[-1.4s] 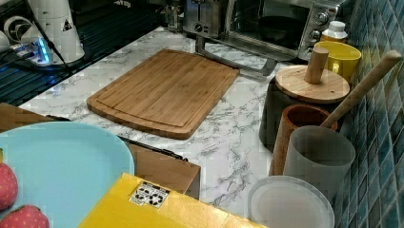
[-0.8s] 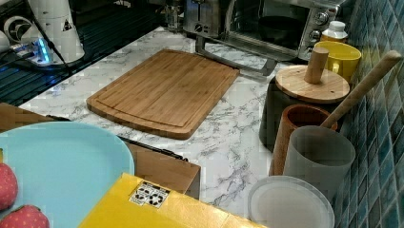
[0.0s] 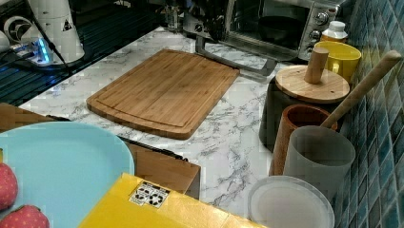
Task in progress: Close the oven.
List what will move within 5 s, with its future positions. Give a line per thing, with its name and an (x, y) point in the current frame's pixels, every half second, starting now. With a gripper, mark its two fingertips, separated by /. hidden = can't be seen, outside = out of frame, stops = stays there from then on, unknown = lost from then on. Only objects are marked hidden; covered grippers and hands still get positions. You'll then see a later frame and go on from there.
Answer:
toaster oven glass door: (245, 55) (245, 55) (245, 55) (245, 55) (245, 55) (245, 55) (246, 53) (249, 46) (252, 38) (255, 32) (259, 27)
robot gripper: (221, 35)/(213, 37) (219, 43)/(213, 45) (218, 51)/(212, 53) (218, 58)/(213, 60) (225, 60)/(220, 61) (229, 61)/(224, 62) (231, 57)/(226, 57) (235, 46)/(230, 46) (239, 35)/(234, 35) (242, 26)/(237, 26) outside

